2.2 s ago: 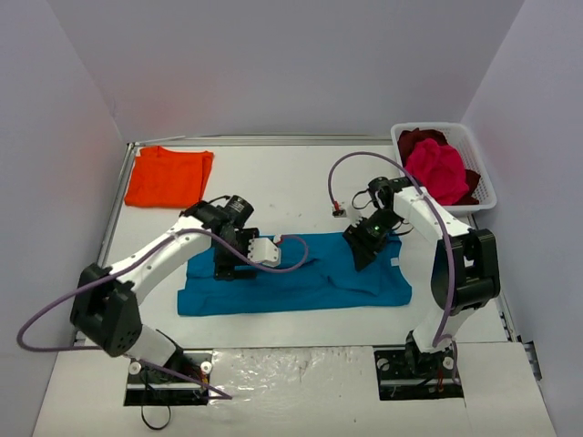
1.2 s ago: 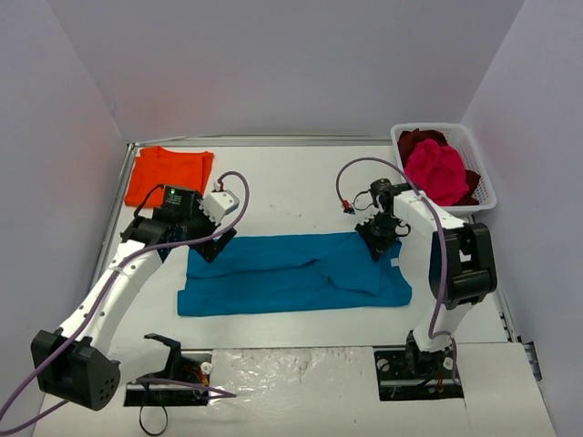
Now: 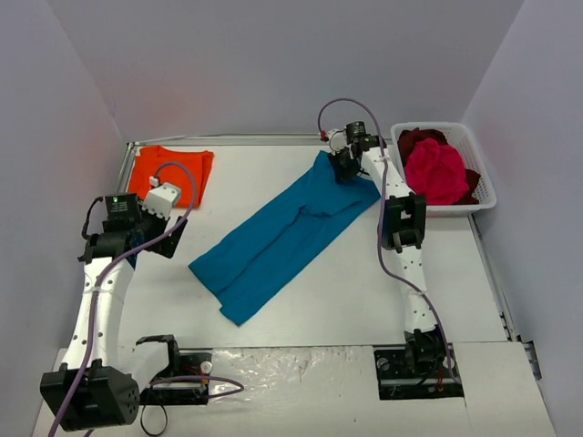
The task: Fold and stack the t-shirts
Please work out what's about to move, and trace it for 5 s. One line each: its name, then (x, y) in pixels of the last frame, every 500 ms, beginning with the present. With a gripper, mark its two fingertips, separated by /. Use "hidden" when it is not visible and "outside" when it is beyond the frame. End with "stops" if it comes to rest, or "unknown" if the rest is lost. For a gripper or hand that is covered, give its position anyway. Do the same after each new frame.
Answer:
teal t-shirt: (283, 237) (283, 237) (283, 237) (283, 237) (282, 236) (278, 234) (276, 225) (279, 219) (283, 215) stops
robot's left gripper: (142, 227)/(175, 242) (125, 233)/(160, 243) (135, 235)/(168, 246) (139, 232)/(172, 244) (141, 235)/(175, 247) (142, 235)/(175, 247) (133, 236)/(168, 247) (131, 237)/(166, 247) (134, 236)/(168, 246) stops
robot's right gripper: (335, 183)/(336, 183) (305, 158)/(306, 157) (321, 146)/(322, 145) (343, 180)/(345, 179) (346, 202)/(347, 201) (346, 209)/(347, 208) (328, 182)/(329, 181) (323, 169)/(324, 168) (335, 166)/(336, 165) (302, 190)/(303, 188) (288, 250)/(289, 249)

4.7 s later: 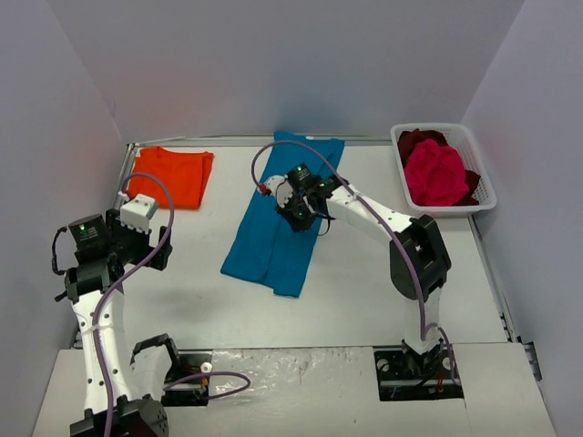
teal t-shirt: (284, 213) (284, 213) (285, 214) (299, 212) stops
robot's left gripper: (137, 236)/(171, 247) (135, 236)/(169, 247) (135, 236)/(169, 246) (138, 235)/(172, 246) (141, 235)/(174, 246) (146, 236)/(177, 248) (168, 237)/(195, 254) (220, 242)/(233, 273) (250, 256)/(251, 289) (261, 258)/(260, 290) (260, 257)/(259, 283)
robot's right gripper: (294, 229)/(295, 228) (289, 260)/(290, 258) (293, 265)/(293, 263) (317, 261)/(318, 259) (325, 264)/(326, 262) (338, 243)/(340, 240) (374, 234)/(378, 230) (369, 242)/(374, 238) (366, 247)/(370, 245) (369, 246)/(373, 244) (372, 245)/(376, 243)

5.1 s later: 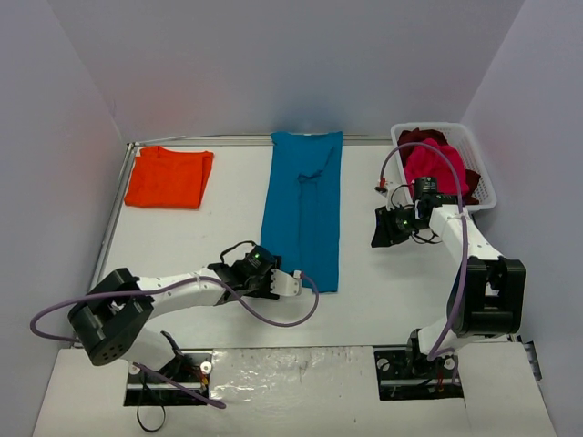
teal t-shirt: (301, 212) (301, 215) (302, 217) (303, 217) (302, 219) (302, 219) (302, 219) (302, 219) (300, 220) (295, 229) (292, 229)
robot's left gripper: (259, 261)/(259, 280) (263, 272)/(263, 275) (263, 276)/(263, 278) (268, 276)/(268, 278) (264, 279)/(264, 281) (267, 280)/(267, 282) (265, 279)/(265, 281) (265, 279)/(265, 281) (264, 282)/(264, 284) (258, 295)/(258, 297) (259, 297)/(258, 299)
robot's right gripper: (372, 245)/(376, 243) (372, 245)/(376, 243) (371, 243)/(375, 241) (356, 258)/(359, 248) (341, 279)/(341, 267) (329, 293)/(327, 281) (332, 304)/(329, 291) (331, 305)/(329, 297) (331, 302)/(330, 300) (330, 305)/(330, 303) (331, 295)/(330, 293)

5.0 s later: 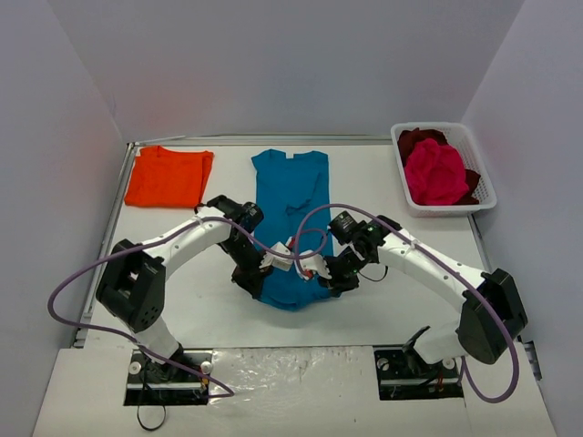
teal t-shirt: (292, 229) (293, 221) (292, 217) (291, 213) (291, 210) stops
robot's left gripper: (259, 297)/(258, 299) (259, 282)/(258, 284) (255, 258)/(255, 259) (256, 239)/(256, 241) (258, 226)/(258, 227) (256, 223)/(257, 225) (258, 222)/(259, 223) (259, 207)/(261, 219) (249, 211)/(252, 225) (252, 260)/(252, 277) (258, 250)/(259, 266)
robot's right gripper: (331, 295)/(330, 293) (329, 272)/(328, 270) (321, 249)/(321, 247) (323, 228)/(322, 226) (323, 216)/(323, 214) (320, 212)/(319, 210) (322, 211)/(322, 209) (322, 212)/(322, 201) (325, 207)/(326, 192) (330, 254)/(330, 239) (329, 261)/(330, 247)

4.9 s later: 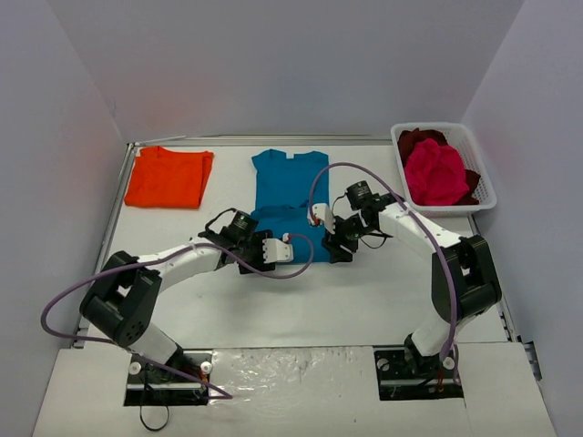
teal t-shirt: (291, 208) (291, 208) (291, 209) (288, 214) (288, 215) (287, 216) (288, 224) (290, 247) (291, 246) (288, 243) (288, 241)
robot's left gripper: (258, 249)/(259, 266) (259, 257)/(259, 261) (259, 259)/(259, 261) (264, 266)/(264, 268) (263, 268)/(263, 269) (261, 269)/(261, 271) (259, 274)/(259, 276) (259, 278)/(259, 280) (253, 273)/(253, 275) (249, 251)/(248, 253) (249, 230)/(249, 232)
robot's right gripper: (330, 261)/(330, 247) (329, 263)/(330, 250) (327, 259)/(327, 244) (328, 275)/(327, 261) (324, 278)/(323, 264) (321, 268)/(321, 266) (326, 277)/(326, 275) (332, 282)/(332, 280) (329, 264)/(329, 262) (324, 236)/(324, 234) (321, 216)/(321, 214)

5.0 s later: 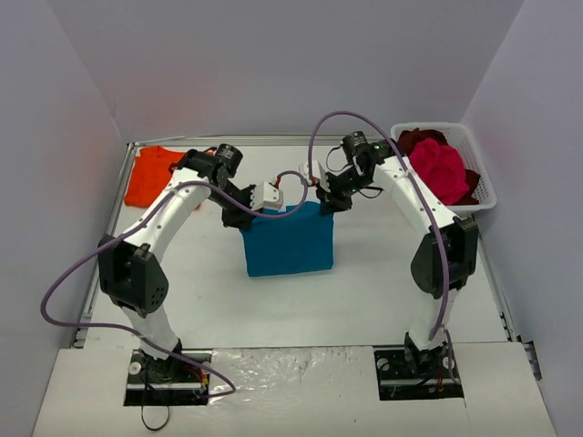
robot's left gripper: (249, 229)/(249, 231) (245, 220)/(245, 222) (248, 214)/(248, 218) (233, 177)/(245, 201) (180, 181)/(210, 197) (151, 216)/(184, 222) (140, 219)/(172, 221) (141, 220)/(172, 221) stops
robot's right gripper: (320, 214)/(320, 212) (311, 206)/(311, 205) (311, 206)/(311, 203) (312, 193)/(318, 171) (293, 211)/(304, 177) (272, 251)/(276, 231) (248, 268)/(250, 247) (249, 275)/(249, 255) (253, 268)/(254, 245) (260, 266)/(260, 244) (257, 271)/(257, 251)

